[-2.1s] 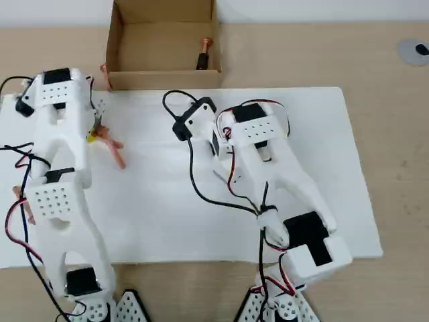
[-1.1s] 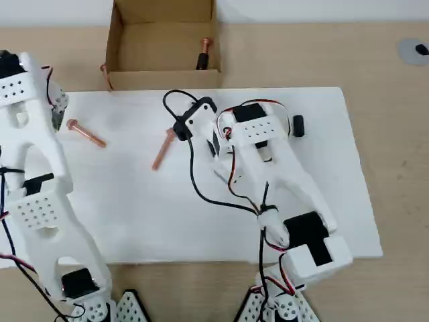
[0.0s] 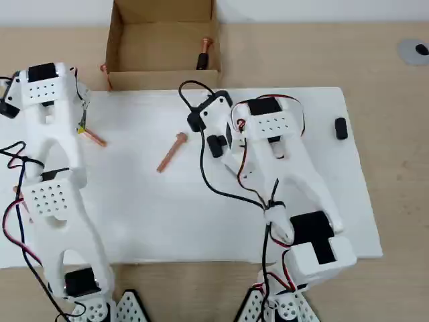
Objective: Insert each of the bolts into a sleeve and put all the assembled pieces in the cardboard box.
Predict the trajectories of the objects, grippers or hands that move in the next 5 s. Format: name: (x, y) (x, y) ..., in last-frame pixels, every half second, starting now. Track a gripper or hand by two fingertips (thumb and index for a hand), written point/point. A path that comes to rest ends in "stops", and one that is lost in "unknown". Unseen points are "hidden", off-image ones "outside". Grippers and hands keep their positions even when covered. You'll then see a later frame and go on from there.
copper bolt: (89, 134) (95, 127) (99, 123) (102, 121) (102, 121) (102, 121) (101, 119) (84, 109) (78, 120) (83, 149) (91, 170)
black sleeve: (341, 128) (363, 135) (397, 134) (426, 131) hidden hidden hidden hidden hidden hidden hidden
left gripper: (72, 133)/(82, 129) (69, 131)/(77, 129) (74, 124)/(83, 115) (80, 119)/(92, 102) (83, 122)/(94, 107) (86, 122)/(95, 112) (87, 115)/(95, 111) (74, 101)/(81, 98) (71, 110)/(80, 108) (77, 136)/(87, 135) (85, 158)/(95, 156)
right gripper: (237, 149)/(269, 138) (237, 149)/(269, 138) (237, 149)/(269, 138) (237, 149)/(269, 138) (237, 149)/(269, 138) (237, 149)/(269, 138) (237, 149)/(269, 138) (237, 149)/(269, 138) (218, 141)/(249, 129) (202, 136)/(232, 124) (200, 140)/(229, 127)

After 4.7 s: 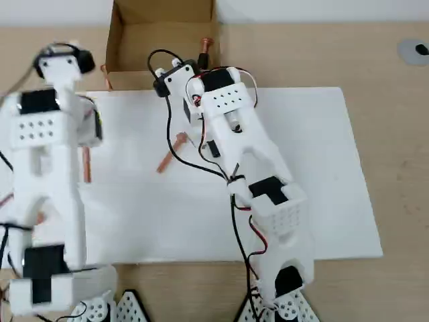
copper bolt: (86, 161) (93, 171) stops
black sleeve: (212, 147) (212, 147) (212, 147) (211, 148) (209, 149) (209, 151) (209, 151) (209, 151) stops
black sleeve: hidden hidden hidden hidden (401, 135) (386, 138) (365, 141) (358, 142) stops
left gripper: (80, 146)/(90, 146) (86, 161)/(96, 159) (86, 163)/(97, 160) stops
right gripper: (200, 136)/(229, 124) (200, 142)/(228, 130) (200, 146)/(227, 135) (200, 147)/(224, 136) (199, 147)/(221, 138) (200, 149)/(218, 141) (200, 149)/(215, 143) (200, 149)/(214, 143) stops

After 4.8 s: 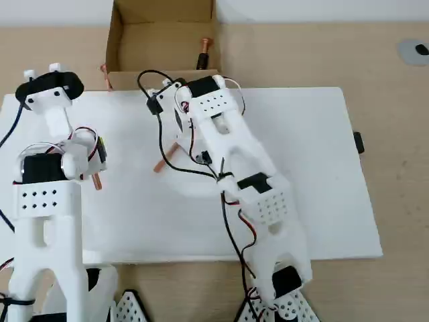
copper bolt: (94, 172) (94, 174) (88, 169) (96, 159) (109, 154) (124, 152) (140, 149) (147, 142) (151, 134) (157, 134) (155, 136)
black sleeve: (204, 154) (214, 155) hidden hidden hidden hidden (177, 169) stops
black sleeve: hidden hidden hidden (265, 118) (280, 116) (305, 114) (330, 111) (363, 109) (398, 108) (426, 106) hidden
left gripper: (86, 164)/(97, 162) (86, 166)/(97, 164) (81, 162)/(92, 158) (90, 157)/(102, 154) (102, 153)/(116, 151) (116, 149)/(133, 148) (131, 145)/(150, 145) (137, 138)/(156, 137) (142, 130)/(160, 129) (148, 129)/(165, 128) (146, 131)/(163, 130)
right gripper: (196, 152)/(209, 146) (206, 152)/(219, 147) (208, 125)/(220, 120) (229, 149)/(242, 145) (223, 162)/(237, 156) (199, 167)/(213, 159) (175, 173)/(190, 162) (170, 174)/(185, 163) stops

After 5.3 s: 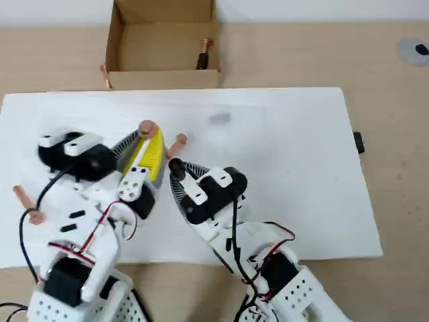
copper bolt: (151, 135) (164, 149) (165, 143) (162, 142) (157, 145) (157, 147) (156, 150) stops
black sleeve: hidden hidden hidden hidden hidden hidden hidden hidden (415, 107) (393, 108) (368, 110)
left gripper: (141, 130)/(159, 129) (150, 140)/(168, 140) (150, 133)/(167, 133) (146, 133)/(164, 132) (142, 136)/(159, 135) (141, 138)/(159, 137) (140, 141)/(158, 140) (145, 146)/(163, 146) (146, 145)/(164, 144) (143, 140)/(160, 139) (143, 144)/(161, 143)

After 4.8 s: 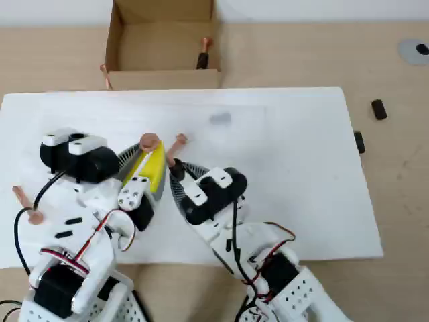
copper bolt: (158, 151) (160, 152) (162, 153) (166, 155) (173, 161) (176, 167) (183, 163) (195, 153) hidden hidden hidden
black sleeve: (177, 169) (177, 169) (177, 169) (178, 170) (178, 172) (177, 174) (185, 169) (196, 159) hidden hidden hidden
black sleeve: (379, 109) (358, 111) (351, 112) stops
left gripper: (143, 143)/(161, 142) (145, 144)/(162, 143) (147, 144)/(165, 143) (151, 147)/(169, 147) (163, 159)/(183, 161) (159, 171)/(187, 175) (138, 173)/(175, 178) (112, 169)/(150, 168) (101, 173)/(136, 164) (106, 177)/(140, 171) (109, 180)/(142, 175)
right gripper: (170, 174)/(185, 163) (170, 174)/(185, 163) (170, 174)/(185, 163) (172, 174)/(186, 164) (172, 176)/(186, 165) (170, 177)/(185, 166) (178, 171)/(192, 160) (186, 131)/(199, 122) (179, 79)/(192, 72) (178, 65)/(190, 58) (178, 57)/(196, 48)

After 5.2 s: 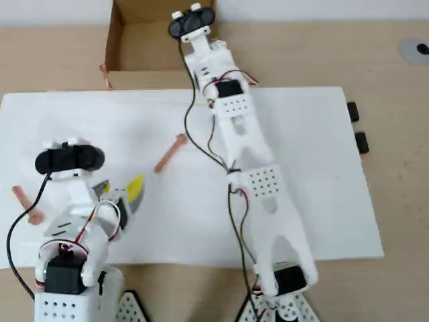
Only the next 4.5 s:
black sleeve: (351, 112) (351, 112) (351, 112) (351, 112) (351, 112) (351, 112) (351, 112) (351, 112) (352, 114) (357, 121)
left gripper: (109, 180)/(142, 175) (108, 183)/(141, 178) (105, 183)/(123, 181) (99, 190)/(107, 189) (96, 198)/(105, 198) (97, 205)/(106, 204) (98, 211)/(107, 210) stops
right gripper: (179, 58)/(202, 47) (186, 59)/(212, 48) (227, 61)/(251, 52) (266, 120)/(282, 116) (274, 168)/(286, 165) (272, 182)/(282, 181) (269, 197)/(279, 196) stops
human hand: outside outside outside outside outside outside outside outside (367, 166)/(362, 112) (355, 131)/(353, 111)

